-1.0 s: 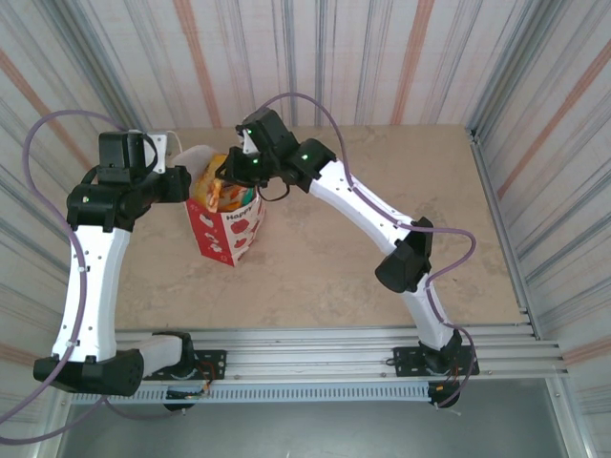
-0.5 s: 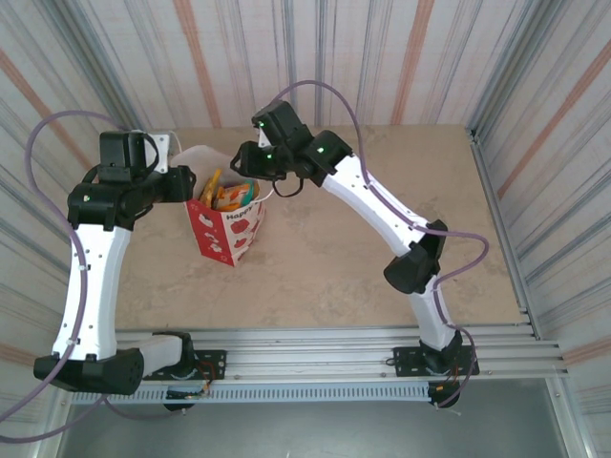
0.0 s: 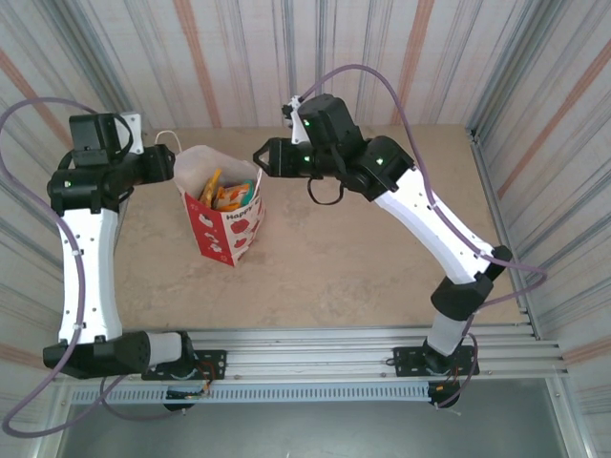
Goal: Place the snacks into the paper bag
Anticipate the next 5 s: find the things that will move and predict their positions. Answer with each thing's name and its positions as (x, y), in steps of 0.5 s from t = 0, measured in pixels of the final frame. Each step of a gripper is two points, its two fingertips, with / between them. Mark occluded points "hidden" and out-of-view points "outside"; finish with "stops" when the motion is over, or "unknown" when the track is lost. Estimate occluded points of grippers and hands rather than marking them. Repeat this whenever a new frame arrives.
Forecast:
red and white paper bag: (221, 204) (221, 204) (221, 204) (225, 202) (229, 200) (256, 203) (300, 209) (317, 211) stops
yellow snack packet: (210, 190) (210, 190) (210, 190) (215, 188) (220, 185) (246, 188) (286, 195) (303, 198) stops
orange snack packet: (231, 198) (231, 198) (231, 198) (237, 196) (244, 193) (273, 194) (317, 197) (335, 198) stops
teal snack packet: (247, 194) (247, 194) (247, 194) (253, 191) (258, 189) (283, 187) (319, 185) (334, 184) stops
robot's left gripper: (148, 162)/(173, 158) (136, 150)/(161, 145) (159, 137)/(159, 137) (163, 137)/(163, 136) (163, 137)/(163, 137) (213, 140)/(214, 140) (259, 175)/(259, 175) (239, 151)/(261, 153) (157, 207)/(192, 200) (176, 227)/(207, 222) (181, 217)/(213, 215)
robot's right gripper: (257, 159)/(275, 160) (265, 170)/(282, 171) (267, 170)/(283, 172) (256, 169)/(271, 173) (259, 167)/(259, 167) (313, 141)/(313, 141) (350, 148)/(350, 148) (364, 141)/(379, 148) (399, 192)/(426, 201) (404, 216)/(433, 221) (401, 216)/(431, 217)

